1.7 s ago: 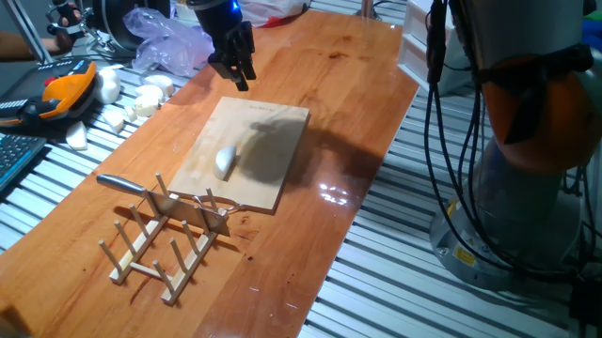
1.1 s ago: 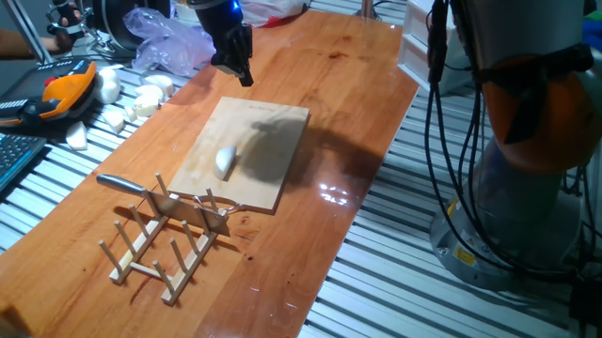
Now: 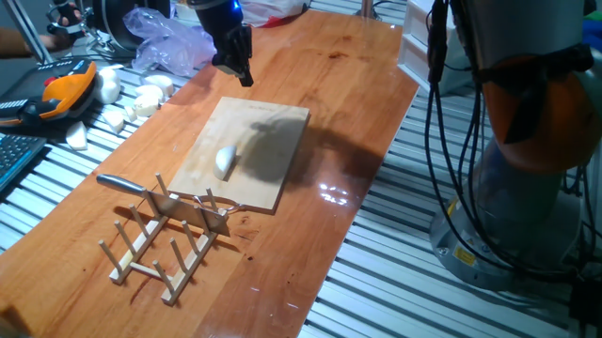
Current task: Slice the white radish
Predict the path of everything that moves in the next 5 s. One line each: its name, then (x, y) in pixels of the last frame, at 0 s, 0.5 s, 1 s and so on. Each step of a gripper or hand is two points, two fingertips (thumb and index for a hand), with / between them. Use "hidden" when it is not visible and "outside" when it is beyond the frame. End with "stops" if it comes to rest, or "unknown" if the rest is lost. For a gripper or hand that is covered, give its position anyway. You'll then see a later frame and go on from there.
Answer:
human hand: (65, 21)/(78, 13) outside outside outside outside (27, 7)/(38, 5) (19, 13)/(30, 8) (14, 15)/(24, 8) (12, 11)/(23, 5) (8, 13)/(17, 7) (5, 18)/(14, 11)
gripper: (246, 85)/(246, 85) (246, 86)/(246, 86) (245, 85)/(245, 85) (239, 83)/(239, 83) (209, 89)/(209, 89) (201, 125)/(201, 125) (189, 146)/(189, 146) (176, 166)/(176, 166) (173, 170)/(173, 170) (165, 176)/(169, 171) (151, 189)/(159, 177)

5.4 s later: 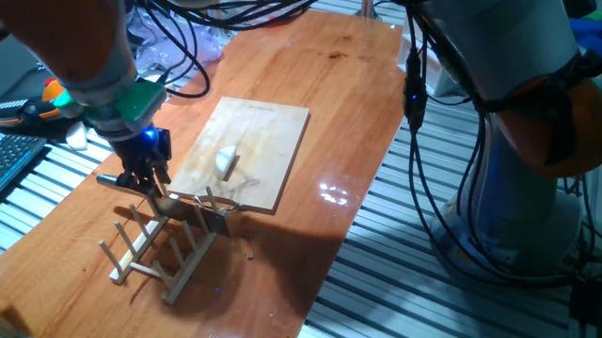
steel cleaver: (171, 205) (171, 205) (171, 205) (170, 206) (169, 207) (167, 195) (172, 175) (182, 159) (190, 153) (196, 152) (198, 153)
gripper: (155, 192)/(163, 181) (158, 201)/(166, 189) (166, 213)/(173, 202) (165, 211)/(169, 205) (165, 208)/(166, 207) (162, 196)/(162, 195) (170, 173)/(170, 172) (176, 152)/(176, 151) (186, 148)/(187, 147) (195, 150)/(195, 149) (188, 151)/(189, 151)

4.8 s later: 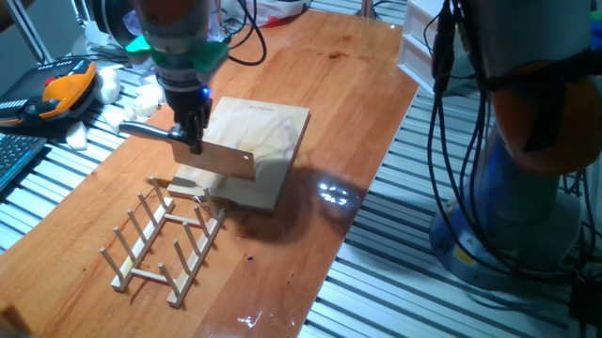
steel cleaver: (198, 153) (198, 152) (203, 151) (205, 152) (204, 149) (203, 140) (205, 141) (211, 148) (212, 152) (212, 155) (213, 159)
human hand: outside outside outside (7, 12)/(16, 6) (11, 17)/(20, 9) (12, 17)/(21, 9) (12, 18)/(21, 10) (14, 21)/(25, 13) (15, 22)/(25, 14) stops
gripper: (193, 151)/(193, 151) (194, 149)/(194, 148) (200, 149)/(200, 148) (200, 148)/(201, 148) (201, 148)/(201, 148) (198, 133)/(198, 133) (200, 139)/(201, 139) (208, 147)/(208, 146) (208, 149)/(208, 148) (208, 153)/(209, 152) (208, 157)/(209, 156)

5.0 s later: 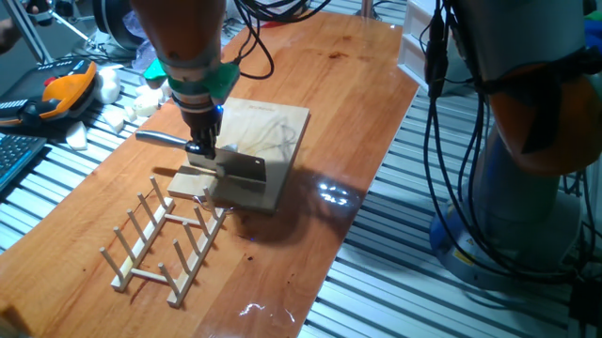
steel cleaver: (213, 159) (212, 159) (210, 157) (209, 145) (210, 141) (211, 143) (212, 149) (212, 154) (211, 150) (210, 145) (209, 139)
gripper: (208, 156)/(209, 156) (208, 158)/(208, 158) (207, 158)/(207, 157) (205, 143)/(205, 143) (205, 140)/(205, 139) (205, 141)/(205, 141) (207, 148)/(207, 147) (207, 154)/(208, 153) (205, 153)/(205, 153) (203, 145)/(203, 145) (202, 138)/(203, 137)

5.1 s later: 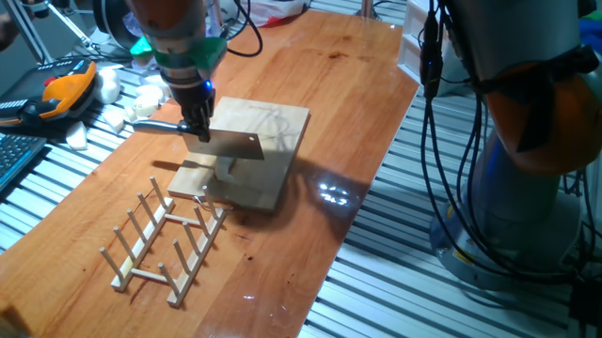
steel cleaver: (209, 140) (211, 142) (213, 151) (213, 154) (212, 152) (212, 146) (212, 141) (211, 144) (210, 146) (210, 142) (212, 141)
gripper: (203, 139)/(204, 139) (205, 143)/(206, 142) (206, 150)/(207, 150) (206, 154)/(207, 153) (203, 147)/(204, 147) (204, 139)/(204, 138) (206, 141)/(206, 140) (207, 151)/(208, 151) (207, 153)/(208, 152) (204, 139)/(204, 139) (206, 140)/(206, 139)

